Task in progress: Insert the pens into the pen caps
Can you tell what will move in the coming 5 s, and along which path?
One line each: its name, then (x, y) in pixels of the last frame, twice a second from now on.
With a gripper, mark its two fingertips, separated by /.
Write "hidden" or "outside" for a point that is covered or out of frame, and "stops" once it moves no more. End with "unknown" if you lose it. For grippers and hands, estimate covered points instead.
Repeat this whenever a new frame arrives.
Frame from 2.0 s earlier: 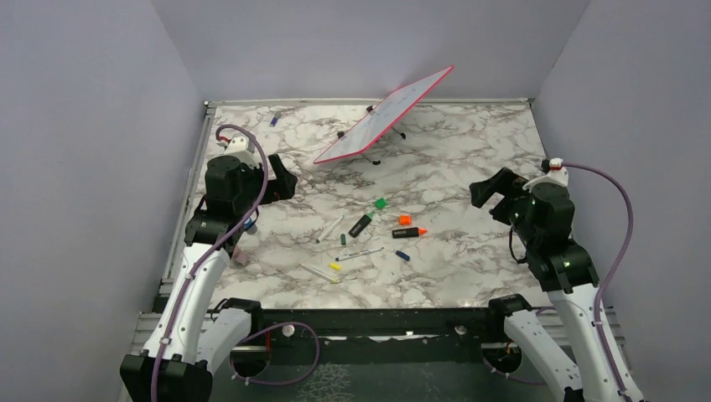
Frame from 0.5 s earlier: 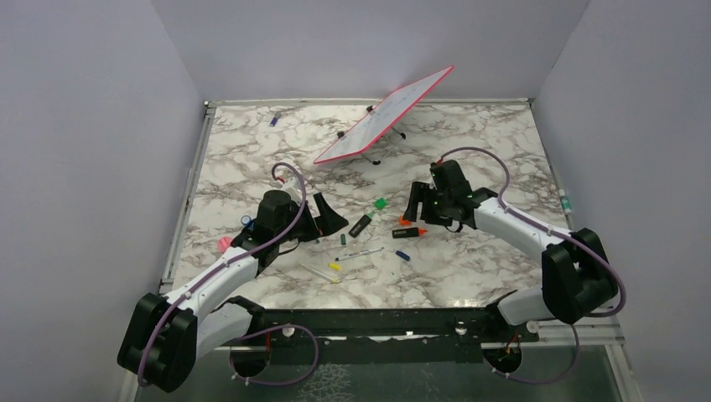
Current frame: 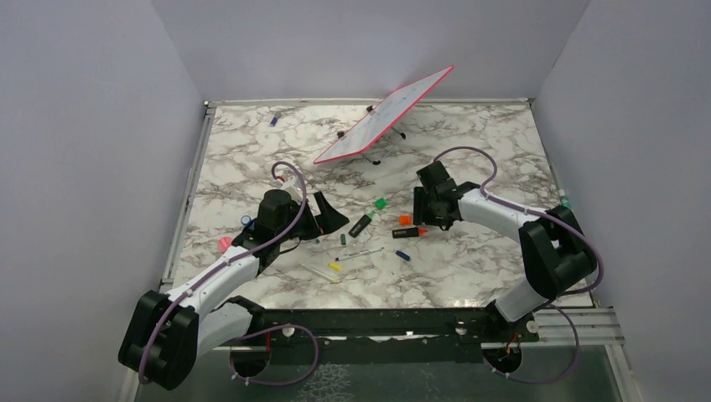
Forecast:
black highlighter with orange tip: (409, 232) (409, 238) (408, 239) (408, 240) (408, 241) (397, 233) (383, 227) (375, 236) (373, 239) (374, 226) (373, 193)
robot's left gripper: (327, 225)/(348, 219) (327, 225)/(348, 220) (322, 225)/(345, 221) (320, 223)/(343, 218) (321, 220)/(344, 215) (327, 224)/(349, 216) (347, 221)/(363, 215) (361, 229)/(365, 227) (366, 231)/(367, 231) (365, 215)/(366, 215) (364, 185)/(364, 185)
robot's right gripper: (416, 222)/(435, 223) (417, 232)/(437, 232) (414, 234)/(435, 231) (404, 248)/(423, 241) (403, 247)/(417, 240) (404, 242)/(412, 237) (380, 238)/(386, 232) (374, 247)/(378, 240) (371, 250)/(379, 238) (369, 213)/(386, 207) (380, 185)/(389, 191)

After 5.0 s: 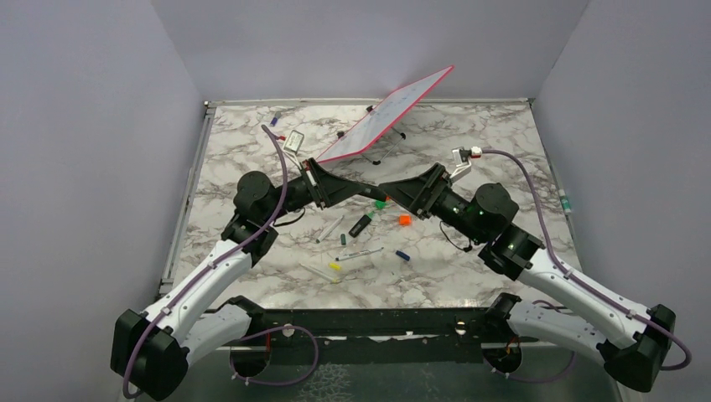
black highlighter with orange tip: (373, 193) (374, 189) (375, 189) (371, 205) (362, 227) (361, 227) (362, 218) (352, 205) (346, 199) stops
robot's left gripper: (364, 185)/(364, 185) (360, 180)/(360, 179) (358, 182)/(358, 182) (350, 178)/(359, 190) (361, 224)/(361, 236) (365, 241)/(365, 242) (362, 224)/(363, 225) (349, 201)/(350, 201) (347, 210)/(348, 210) stops
robot's right gripper: (380, 185)/(389, 191) (380, 184)/(379, 186) (379, 187)/(379, 188) (385, 201)/(386, 199) (370, 229)/(371, 225) (368, 231)/(369, 228) (374, 225)/(383, 208) (405, 221)/(431, 227) (405, 210)/(428, 214) (399, 212)/(420, 214) (400, 218)/(421, 218)

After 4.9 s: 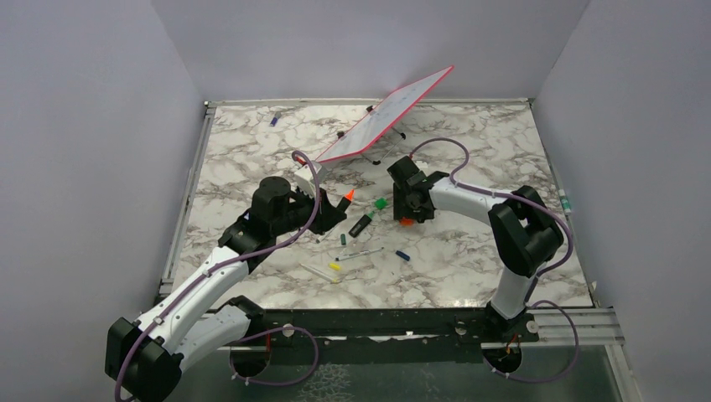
black highlighter with orange tip: (344, 203) (343, 204) (343, 205) (343, 206) (344, 207) (352, 213) (369, 226) (387, 235) (392, 235) (390, 230) (389, 230)
robot's left gripper: (345, 214)/(346, 214) (344, 215)/(346, 216) (344, 215)/(346, 216) (345, 216)/(346, 217) (345, 216)/(346, 217) (351, 222)/(352, 222) (375, 236)/(375, 237) (390, 245)/(391, 245) stops
robot's right gripper: (401, 218)/(420, 217) (401, 210)/(422, 211) (407, 212)/(426, 213) (403, 222)/(424, 223) (405, 225)/(416, 226) (411, 226)/(420, 228) (410, 205)/(418, 209) (401, 207)/(408, 212) stops

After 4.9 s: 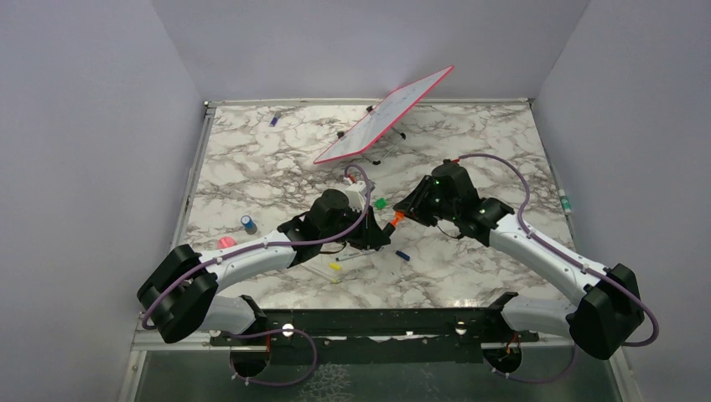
black highlighter with orange tip: (389, 230) (390, 228) (390, 228) (392, 225) (397, 221) (402, 216) (405, 208) (404, 209) (406, 217) stops
orange highlighter cap: (399, 215) (400, 214) (400, 215) (399, 215) (403, 210) (406, 205) (409, 197) hidden (413, 206) (411, 215) (410, 211)
robot's left gripper: (389, 240)/(390, 241) (390, 240)/(390, 240) (390, 239)/(391, 239) (392, 235)/(393, 235) (398, 229)/(400, 229) (407, 224)/(407, 224) (411, 216)/(412, 216) (411, 214)/(412, 214) (409, 231)/(409, 232) stops
robot's right gripper: (396, 208)/(403, 212) (399, 205)/(406, 210) (398, 206)/(404, 210) (395, 208)/(401, 213) (398, 205)/(405, 209) (402, 198)/(409, 202) (404, 186)/(413, 190) (399, 184)/(417, 190) (406, 181)/(415, 175) (404, 201)/(406, 192) (399, 202)/(399, 199)

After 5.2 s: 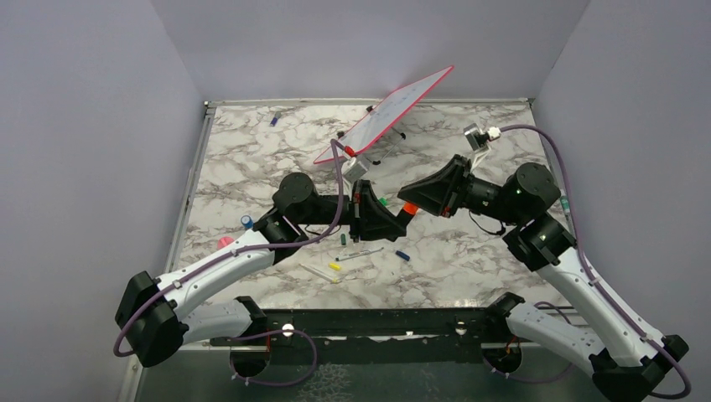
black highlighter with orange tip: (404, 218) (402, 208) (400, 212) (394, 216) (384, 220) (399, 228) (433, 226) (448, 222) (447, 227) (447, 228) hidden
orange highlighter cap: (410, 208) (409, 197) (408, 199) (401, 202) (391, 207) (406, 215) (438, 214) (452, 209) (449, 214) hidden hidden
robot's left gripper: (407, 227)/(407, 228) (404, 218)/(405, 219) (401, 221)/(401, 222) (401, 215)/(401, 215) (389, 227)/(389, 228) (398, 248)/(399, 249) (438, 228)/(439, 228) (452, 227)/(453, 227) (443, 232)/(452, 233) (401, 222)/(421, 226) (345, 210)/(365, 213)
robot's right gripper: (397, 194)/(399, 192) (394, 188)/(396, 187) (393, 193)/(394, 192) (395, 189)/(397, 187) (388, 204)/(397, 202) (428, 182)/(447, 187) (479, 185)/(501, 199) (491, 190)/(514, 204) (488, 195)/(510, 208) (451, 212)/(473, 221) (423, 221)/(442, 229)

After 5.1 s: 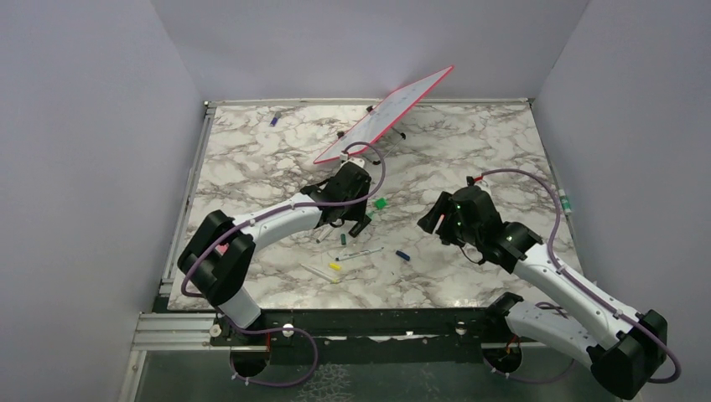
black highlighter with green tip: (361, 224) (361, 224) (361, 224) hidden hidden hidden hidden (394, 227) (396, 229) (398, 228) (407, 220)
robot's left gripper: (345, 209)/(362, 213) (352, 218)/(365, 222) (349, 217)/(364, 222) (351, 230)/(366, 237) (352, 227)/(367, 235) (362, 232)/(365, 233) (379, 231)/(382, 233) (387, 237)/(390, 238) (392, 239)/(394, 241) (392, 236)/(398, 240) (410, 234)/(415, 243)
robot's right gripper: (421, 221)/(440, 229) (419, 225)/(434, 233) (417, 223)/(433, 231) (418, 223)/(433, 231) (418, 223)/(433, 230) (420, 223)/(435, 230) (418, 225)/(433, 232) (402, 217)/(418, 227) (391, 219)/(402, 226) (395, 220)/(399, 222) (403, 215)/(405, 214)

